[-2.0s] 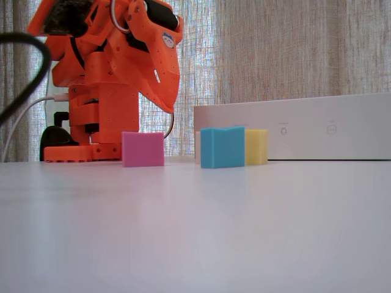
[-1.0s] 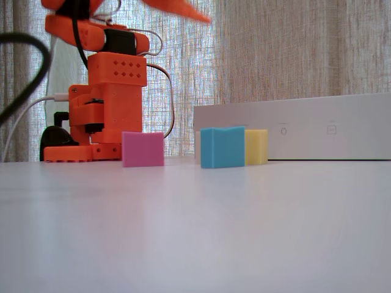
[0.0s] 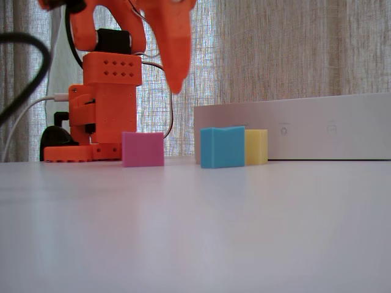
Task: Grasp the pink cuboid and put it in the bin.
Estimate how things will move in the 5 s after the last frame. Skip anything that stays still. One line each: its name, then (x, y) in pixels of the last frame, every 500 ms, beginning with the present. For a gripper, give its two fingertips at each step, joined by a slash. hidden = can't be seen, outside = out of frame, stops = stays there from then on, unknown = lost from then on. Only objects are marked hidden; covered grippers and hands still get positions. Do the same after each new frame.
pink cuboid: (143, 149) (143, 149) (143, 149) (146, 109) hidden (272, 72) hidden hidden hidden hidden hidden
orange gripper: (173, 90)/(177, 93) (145, 134)/(151, 140) (149, 152)/(154, 156) (154, 114)/(158, 116) outside (269, 86)/(292, 58) (277, 90)/(335, 31) outside (141, 103)/(144, 102) (140, 112)/(143, 112) (140, 119)/(142, 118)

